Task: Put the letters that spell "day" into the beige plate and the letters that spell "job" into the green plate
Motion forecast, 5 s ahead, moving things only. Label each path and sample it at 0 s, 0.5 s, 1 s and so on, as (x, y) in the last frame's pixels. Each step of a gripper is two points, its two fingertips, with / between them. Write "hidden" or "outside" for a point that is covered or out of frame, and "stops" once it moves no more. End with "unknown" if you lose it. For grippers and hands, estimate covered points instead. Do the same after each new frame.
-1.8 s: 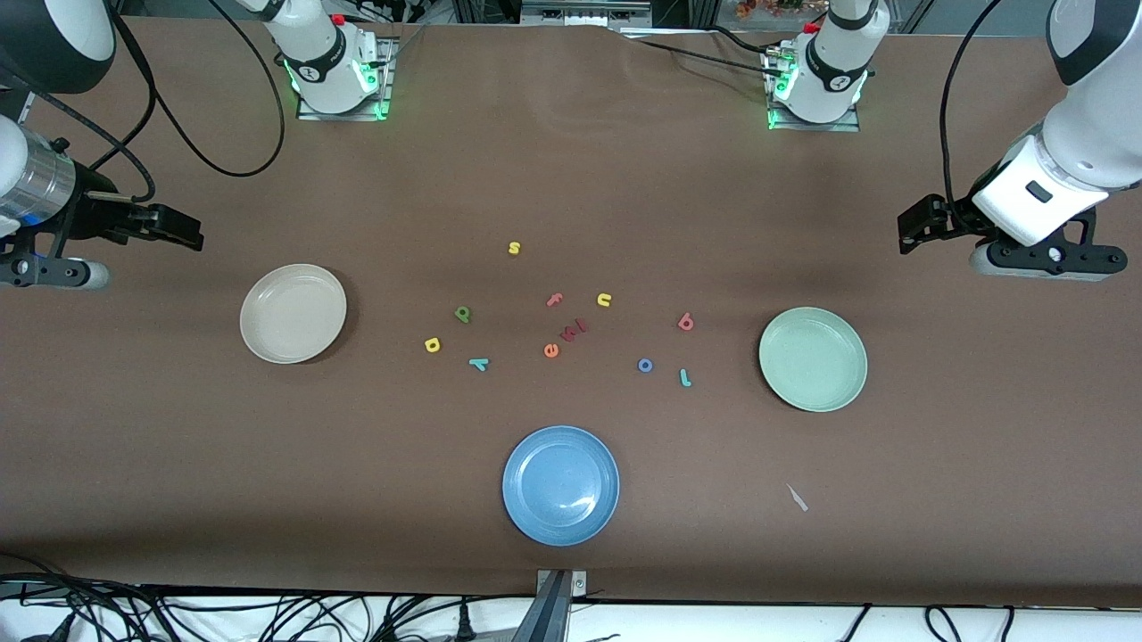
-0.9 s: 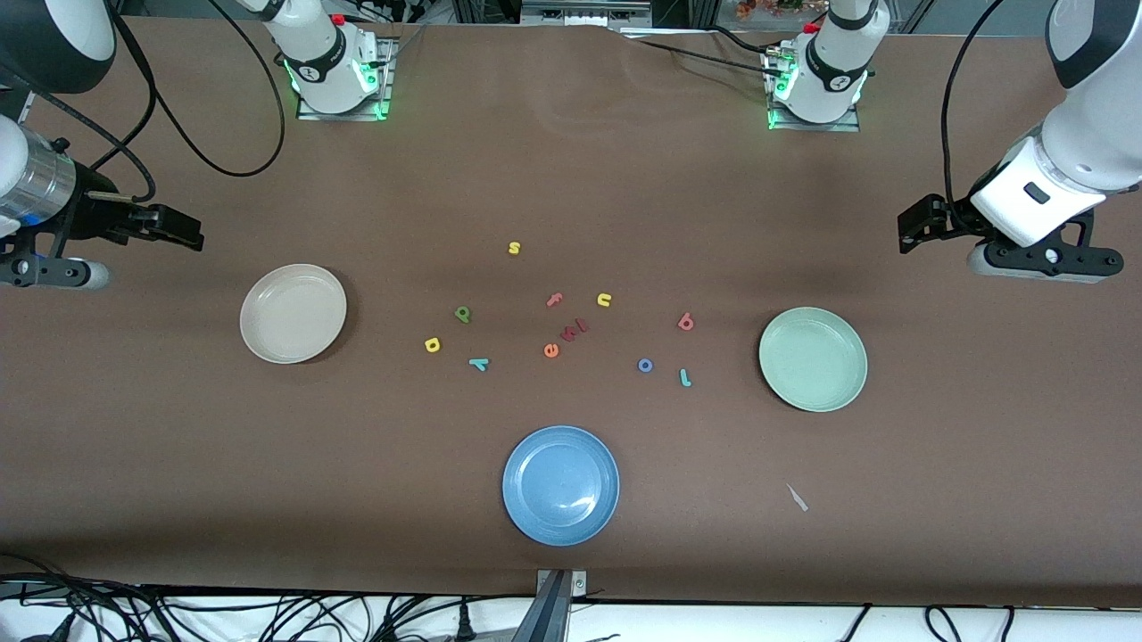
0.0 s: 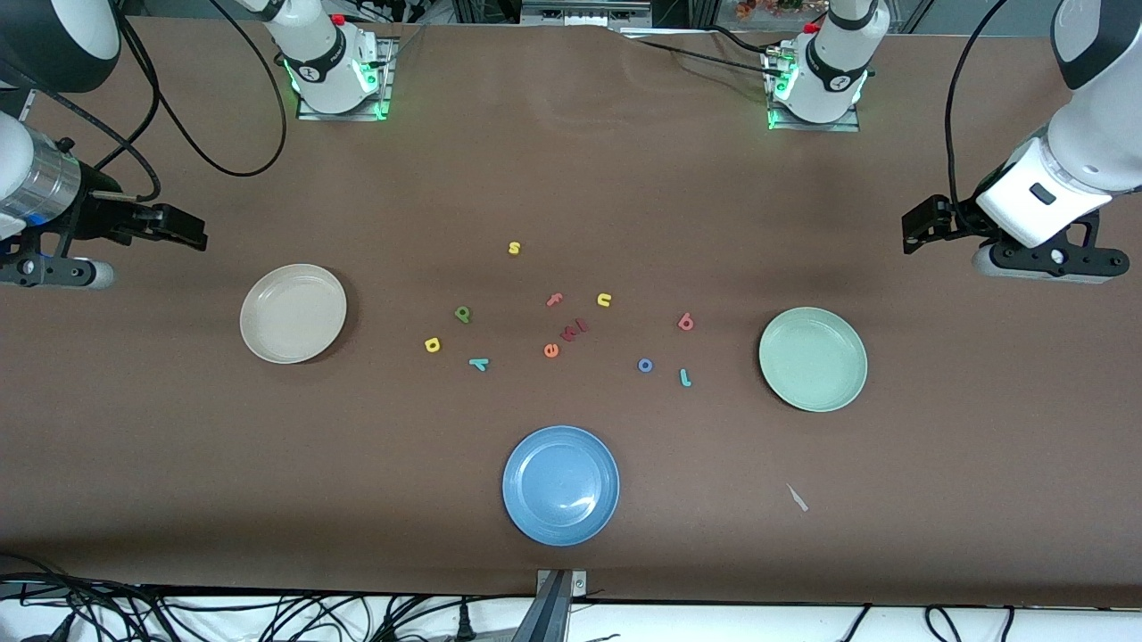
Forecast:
robot's right gripper: (134, 239)/(202, 244) (135, 239)/(202, 244) (135, 239)/(202, 244) (135, 239)/(202, 244) (135, 239)/(202, 244) (135, 240)/(203, 244) (136, 240)/(203, 245) (138, 241)/(206, 246) (140, 242)/(208, 246) (142, 242)/(209, 247) (185, 265)/(248, 268)

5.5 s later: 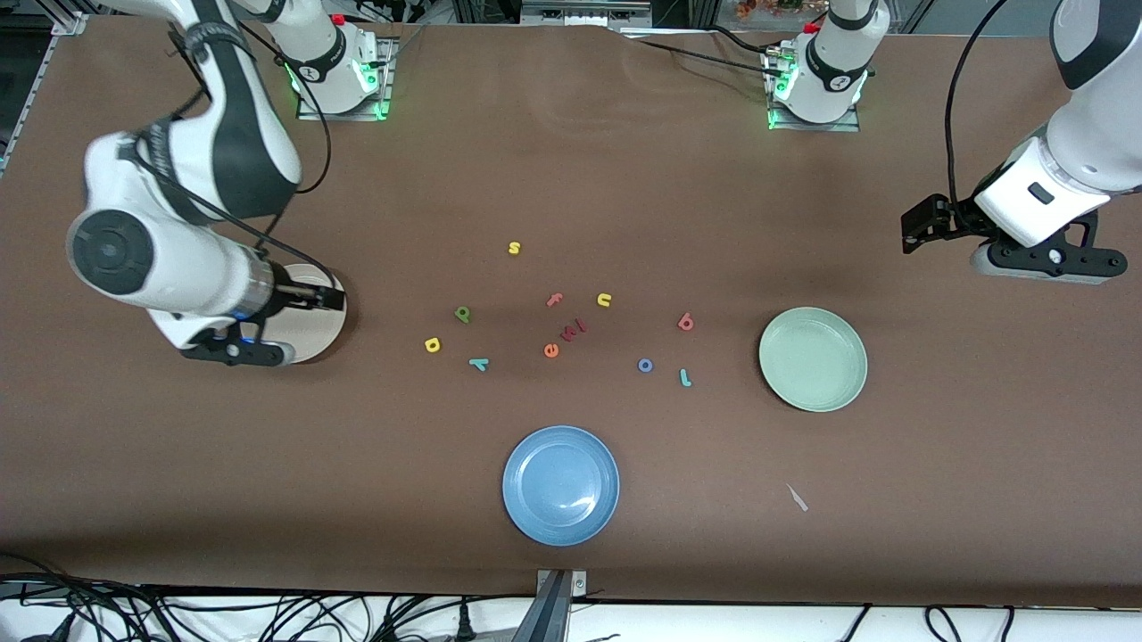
yellow letter d: (432, 344) (432, 344) hidden (432, 344) (432, 344) (432, 344) (432, 344) hidden hidden hidden (299, 300)
robot's left gripper: (906, 246)/(976, 253) (870, 253)/(937, 263) (795, 271)/(856, 287) (727, 300)/(779, 319) (673, 318)/(719, 332) (669, 321)/(713, 333) (668, 321)/(710, 332) (668, 320)/(697, 328) (677, 320)/(689, 324) (717, 318)/(732, 322) (780, 333)/(795, 337)
robot's right gripper: (279, 298)/(336, 304) (356, 322)/(404, 337) (399, 332)/(440, 352) (410, 330)/(447, 352) (415, 330)/(443, 347) (419, 332)/(441, 346) (425, 337)/(437, 345) (428, 343)/(438, 349) (412, 338)/(423, 343) (337, 311)/(351, 314) (281, 290)/(302, 293)

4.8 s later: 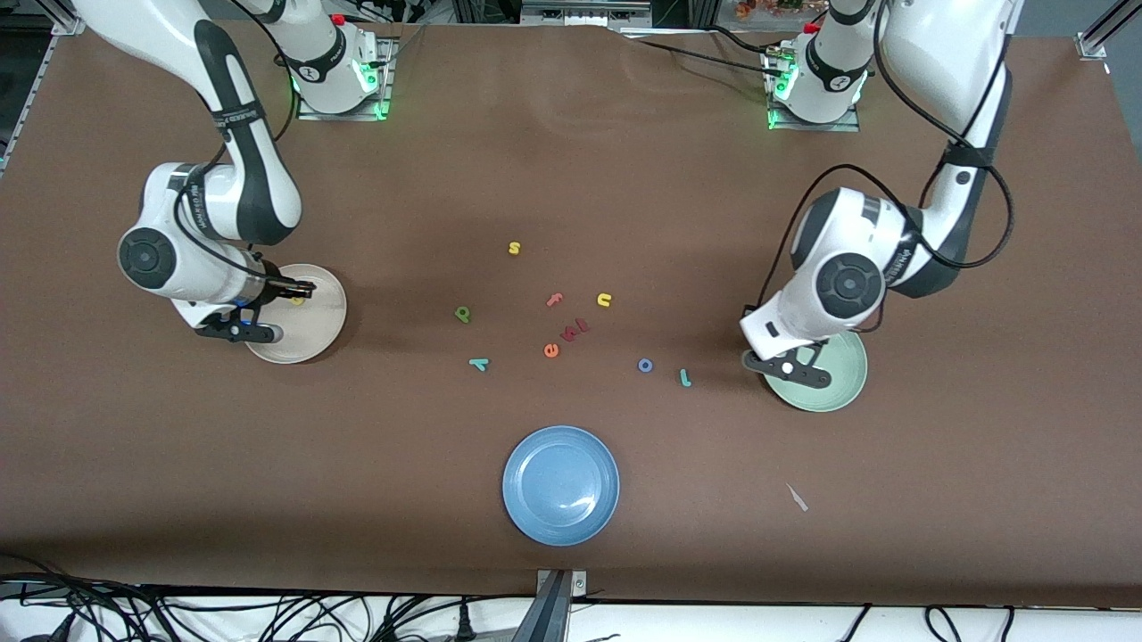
green letter a: (462, 314) hidden hidden hidden hidden hidden hidden hidden hidden hidden (298, 323)
robot's left gripper: (763, 331)/(778, 335) (789, 332)/(802, 336) (800, 338)/(814, 342) (790, 338)/(830, 348) (781, 343)/(832, 353) (704, 357)/(754, 354) (664, 369)/(698, 364) (667, 377)/(692, 373) (672, 376)/(686, 374) (680, 377)/(684, 376) (714, 377)/(718, 376)
robot's right gripper: (292, 292)/(306, 293) (291, 294)/(334, 300) (377, 297)/(424, 306) (428, 312)/(472, 321) (439, 315)/(477, 322) (448, 315)/(476, 320) (452, 316)/(472, 319) (455, 317)/(469, 319) (397, 328)/(412, 328) (316, 326)/(331, 323) (290, 316)/(322, 310)

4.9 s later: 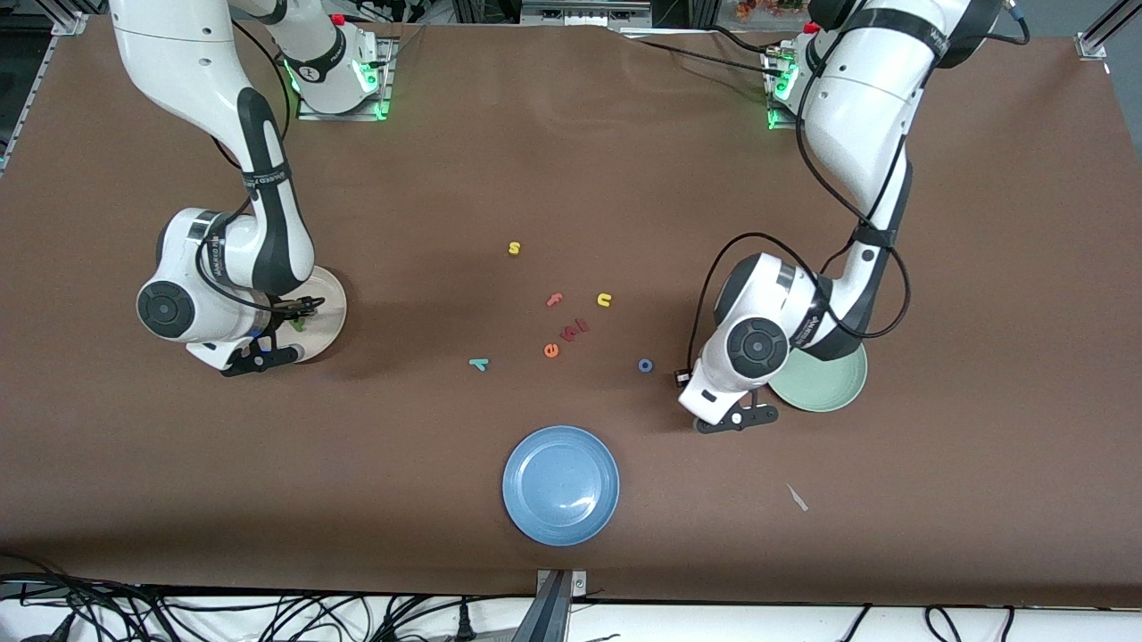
teal letter y: (478, 364) (478, 364) (478, 364) hidden hidden hidden hidden hidden hidden (282, 326) hidden
robot's left gripper: (702, 377)/(706, 377) (763, 370)/(768, 369) (802, 360)/(806, 360) (786, 356)/(791, 357) (779, 354)/(815, 354) (722, 339)/(773, 343) (648, 349)/(696, 354) (615, 344)/(661, 348) (620, 349)/(666, 355) (623, 358)/(663, 368) (633, 363)/(657, 370)
robot's right gripper: (284, 317)/(310, 311) (357, 326)/(403, 310) (421, 350)/(464, 329) (445, 367)/(484, 343) (456, 371)/(490, 348) (465, 374)/(489, 356) (473, 371)/(483, 363) (461, 366)/(471, 359) (352, 339)/(363, 333) (277, 317)/(296, 311) (270, 320)/(318, 312)

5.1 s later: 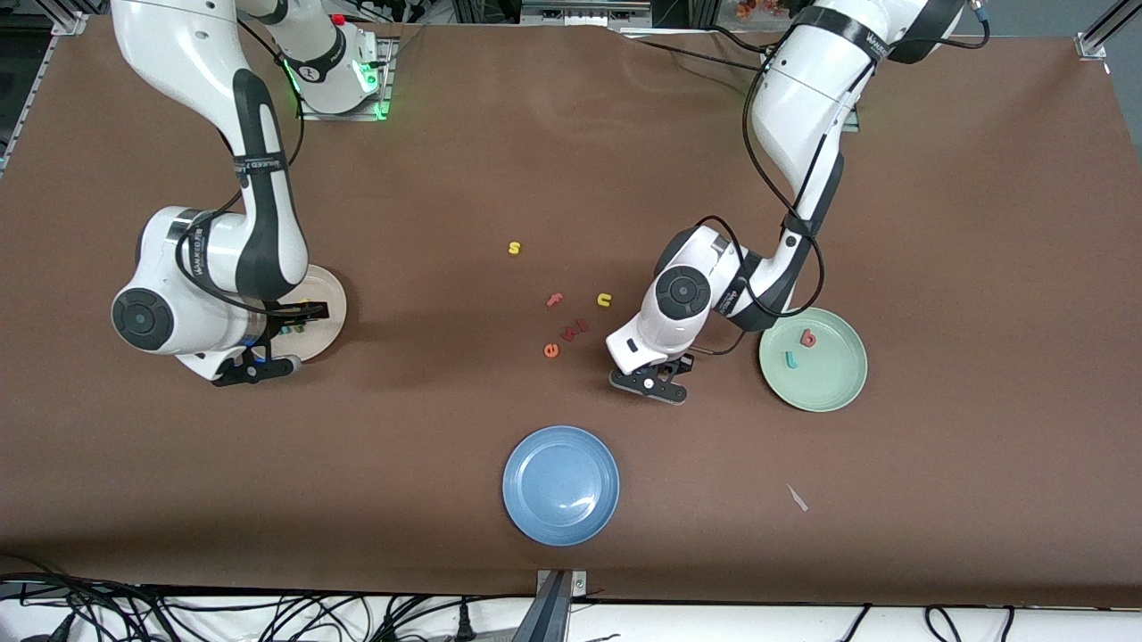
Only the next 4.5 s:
robot's left gripper: (635, 364)/(654, 369) (640, 366)/(652, 370) (690, 373)/(704, 376) (778, 361)/(792, 364) (818, 365)/(831, 368) (822, 368)/(836, 371) (809, 363)/(856, 374) (823, 341)/(879, 356) (867, 324)/(936, 341) (924, 280)/(1000, 293)
robot's right gripper: (274, 321)/(322, 313) (304, 313)/(355, 312) (316, 311)/(368, 308) (211, 295)/(269, 294) (150, 220)/(213, 221) (128, 206)/(193, 207) stops

